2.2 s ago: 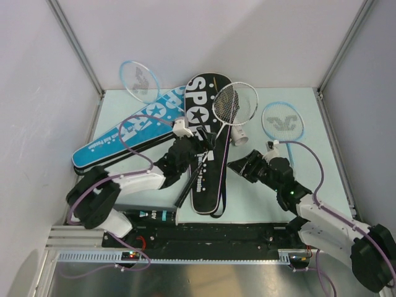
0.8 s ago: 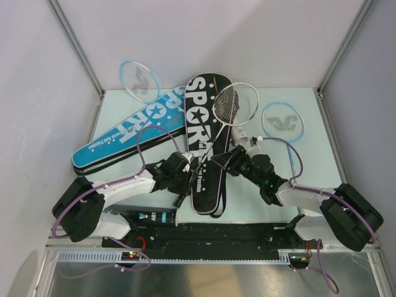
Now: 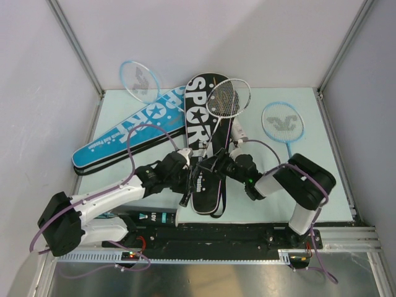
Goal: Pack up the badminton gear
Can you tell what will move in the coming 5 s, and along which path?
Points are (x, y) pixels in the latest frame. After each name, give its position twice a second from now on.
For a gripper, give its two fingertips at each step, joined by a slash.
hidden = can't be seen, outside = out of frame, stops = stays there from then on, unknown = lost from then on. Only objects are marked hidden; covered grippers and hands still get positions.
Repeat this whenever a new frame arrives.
white badminton racket with black grip: (214, 132) (218, 133) (230, 137) (247, 143) (265, 150) (261, 157) (246, 168) (238, 172) (232, 173) (230, 173) (218, 175)
robot's left gripper: (190, 188)/(194, 189) (192, 188)/(199, 189) (194, 166)/(209, 170) (204, 155)/(219, 160) (216, 157)/(229, 162) (219, 158)/(219, 158) (217, 146)/(217, 146) (217, 147)/(217, 147) (205, 160)/(217, 164) (209, 165)/(209, 165) (208, 162)/(208, 162)
robot's right gripper: (198, 163)/(202, 167) (197, 162)/(198, 164) (223, 170)/(223, 171) (241, 171)/(241, 171) (250, 183)/(251, 185) (248, 188)/(249, 189) (239, 200)/(241, 201) (227, 206)/(228, 207) (226, 205)/(227, 206) (225, 205)/(226, 206) (218, 204)/(219, 204)

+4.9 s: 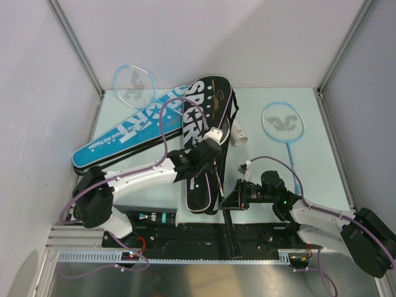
black racket bag: (206, 140) (207, 144) (206, 145) (206, 146) (205, 147) (205, 147) (206, 147) (219, 141) (230, 139) (226, 147) (220, 156)
robot's left gripper: (209, 161)/(209, 161) (208, 168)/(208, 168) (206, 169)/(206, 169) (205, 168)/(208, 169) (198, 168)/(210, 170) (194, 173)/(205, 174) (193, 172)/(205, 173) (175, 140)/(193, 141) (138, 122)/(161, 118) (117, 114)/(133, 99) (126, 124)/(137, 107)
robot's right gripper: (218, 206)/(219, 207) (209, 173)/(210, 175) (199, 167)/(200, 168) (200, 168)/(207, 171) (219, 168)/(232, 174) (216, 163)/(228, 168) (210, 164)/(215, 166) (218, 154)/(218, 154) (240, 151)/(240, 151) (240, 162)/(240, 162) (235, 175)/(235, 175)

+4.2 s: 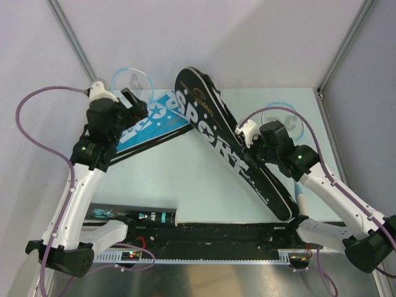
black racket bag: (230, 142) (223, 151) (216, 161) (209, 171) (210, 171) (210, 171) (211, 179) (211, 182) stops
robot's left gripper: (124, 114)/(144, 103) (121, 122)/(134, 105) (131, 127)/(141, 110) (125, 143)/(135, 126) (120, 158)/(130, 140) (129, 164)/(133, 156) (131, 163)/(131, 163) stops
robot's right gripper: (246, 156)/(246, 156) (237, 172)/(237, 172) (233, 176)/(233, 176) (234, 176)/(234, 176) (234, 176)/(234, 176) (234, 177)/(234, 175) (196, 171)/(202, 155) (173, 169)/(176, 156) (166, 153)/(166, 153) (158, 146)/(158, 146) (152, 170)/(152, 170)

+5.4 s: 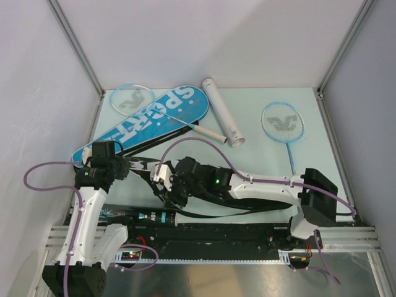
robot's right gripper: (163, 206)/(164, 200) (157, 176)/(161, 169) (143, 169)/(145, 167) (143, 170)/(145, 167) (142, 171)/(144, 169) (142, 172)/(144, 169) (148, 171)/(151, 168) (160, 198)/(162, 189) (151, 184)/(152, 178) (160, 175)/(161, 171) (158, 197)/(157, 190)

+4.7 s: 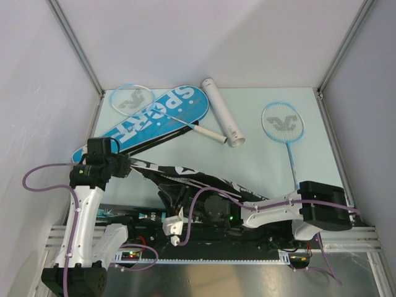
black racket bag: (207, 191) (206, 191) (205, 191) (204, 191) (204, 191) (204, 189) (203, 185) (203, 175) (202, 160) (198, 148) (191, 142)
robot's left gripper: (133, 163)/(133, 162) (133, 161)/(133, 161) (133, 161)/(133, 161) (133, 161)/(133, 161) (132, 162)/(132, 162) (126, 158)/(126, 158) (123, 155)/(123, 155) (119, 150)/(119, 149) (117, 143)/(117, 143) (115, 140)/(115, 140) (103, 131)/(103, 131)
robot's right gripper: (158, 191)/(159, 186) (150, 195)/(148, 190) (142, 179)/(142, 176) (142, 177)/(141, 175) (143, 174)/(143, 174) (166, 180)/(166, 180) (189, 188)/(189, 188) (222, 185)/(222, 185) (251, 169)/(251, 169) (266, 159)/(266, 159) (288, 155)/(288, 155)

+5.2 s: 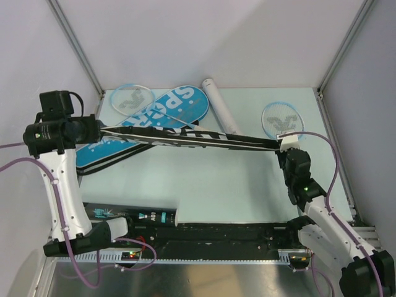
black racket bag: (191, 139) (183, 149) (183, 143) (189, 133) (246, 102) (282, 111) (293, 124) (290, 136) (291, 139) stops
light blue badminton racket: (165, 114) (165, 114) (165, 114) (165, 114) (165, 114) (165, 114) (165, 114) (165, 114) (166, 118) (170, 126) (173, 134)
robot's left gripper: (102, 128)/(102, 128) (93, 127)/(93, 127) (103, 123)/(103, 123) (116, 117)/(125, 95) (136, 107)/(156, 100) (149, 135)/(169, 134) (137, 139)/(158, 137) (132, 139)/(153, 137) (130, 141)/(151, 138) (125, 145)/(143, 136) (143, 143)/(158, 133)
robot's right gripper: (288, 149)/(288, 149) (248, 160)/(264, 148) (203, 163)/(213, 142) (207, 138)/(207, 137) (268, 108)/(268, 108) (312, 114)/(312, 114) (291, 133)/(308, 125) (235, 126)/(251, 118) (202, 136)/(214, 126) (204, 141)/(207, 137) (205, 164)/(209, 161)

